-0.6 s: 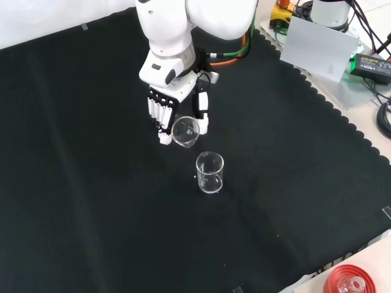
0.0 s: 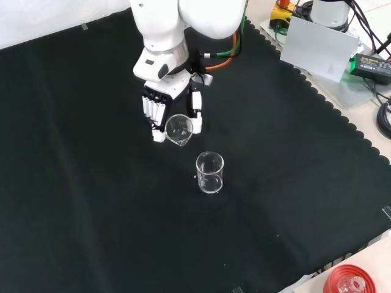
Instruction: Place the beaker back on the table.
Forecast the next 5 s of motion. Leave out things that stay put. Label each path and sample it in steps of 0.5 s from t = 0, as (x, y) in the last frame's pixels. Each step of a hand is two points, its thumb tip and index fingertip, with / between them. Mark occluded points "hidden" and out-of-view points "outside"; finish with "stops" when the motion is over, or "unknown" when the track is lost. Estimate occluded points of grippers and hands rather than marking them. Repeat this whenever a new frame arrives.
clear glass beaker: (179, 130) (175, 134) (172, 137) (168, 141) (167, 145) (168, 147) (168, 148) stops
white five-fingered robot hand: (196, 131)/(160, 140) (193, 134)/(157, 143) (189, 138)/(155, 147) (186, 142)/(152, 150) (185, 144)/(152, 153) (186, 147)/(152, 154) (187, 149)/(153, 156) (188, 152)/(155, 158) (188, 152)/(155, 157) (187, 151)/(155, 157) (185, 147)/(147, 153)

